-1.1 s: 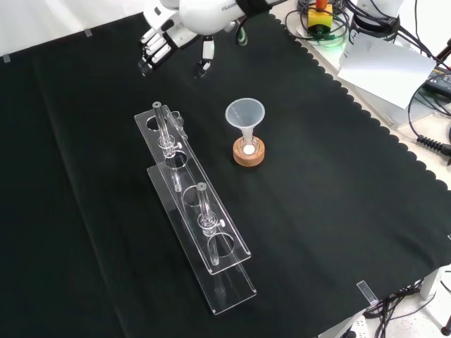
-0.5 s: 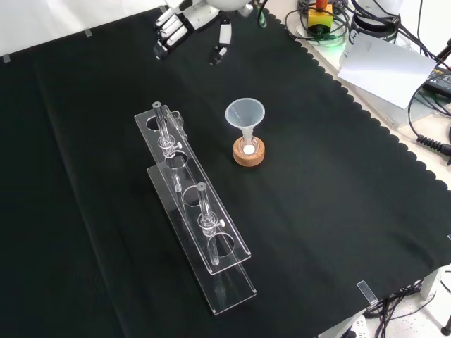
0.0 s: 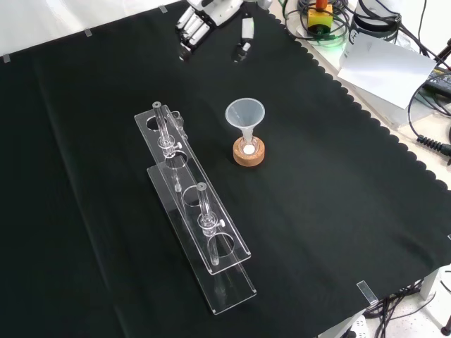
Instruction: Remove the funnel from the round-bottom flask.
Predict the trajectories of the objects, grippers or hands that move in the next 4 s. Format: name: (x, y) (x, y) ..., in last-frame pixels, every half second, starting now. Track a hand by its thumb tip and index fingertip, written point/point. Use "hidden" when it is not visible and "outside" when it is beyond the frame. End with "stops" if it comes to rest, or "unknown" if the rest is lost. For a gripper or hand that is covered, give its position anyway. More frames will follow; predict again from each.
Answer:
translucent plastic funnel: (245, 118) (245, 118) (245, 118) (245, 118) (245, 118) (245, 118) (245, 115) (246, 108) (247, 101)
white five-fingered robot hand: (237, 61)/(183, 59) (266, 68)/(209, 74) (283, 84)/(220, 97) (285, 96)/(221, 113) (280, 103)/(219, 120) (276, 109)/(216, 126) (275, 110)/(217, 129) (273, 104)/(221, 120) (271, 98)/(225, 111)

